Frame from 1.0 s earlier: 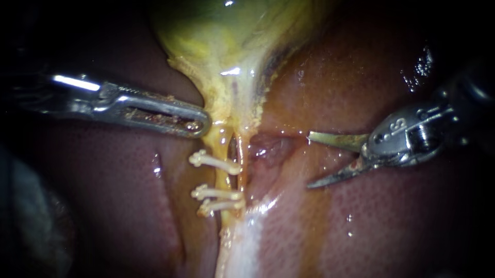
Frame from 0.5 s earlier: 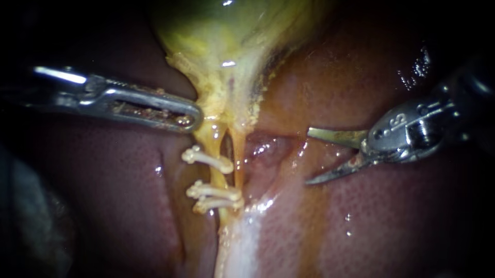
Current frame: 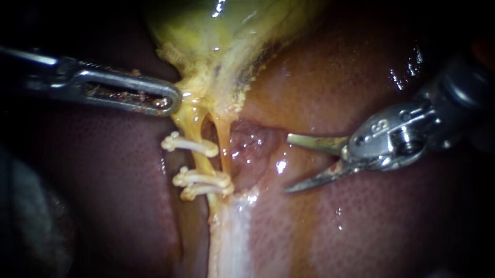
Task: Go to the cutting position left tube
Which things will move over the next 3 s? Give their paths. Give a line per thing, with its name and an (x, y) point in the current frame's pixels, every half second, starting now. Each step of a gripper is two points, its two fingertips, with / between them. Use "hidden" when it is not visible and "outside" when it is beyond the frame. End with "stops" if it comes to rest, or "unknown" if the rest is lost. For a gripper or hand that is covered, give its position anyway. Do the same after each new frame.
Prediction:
yellow tube with white clips: (202, 160) (202, 160) (202, 160) (201, 160) (198, 163) (194, 162) (191, 161)
right gripper: (287, 138)/(284, 191) (231, 150)/(227, 203) (219, 153)/(212, 203) (201, 157)/(194, 203) (161, 158)/(161, 200) (142, 149)/(132, 186) (132, 147)/(124, 184)

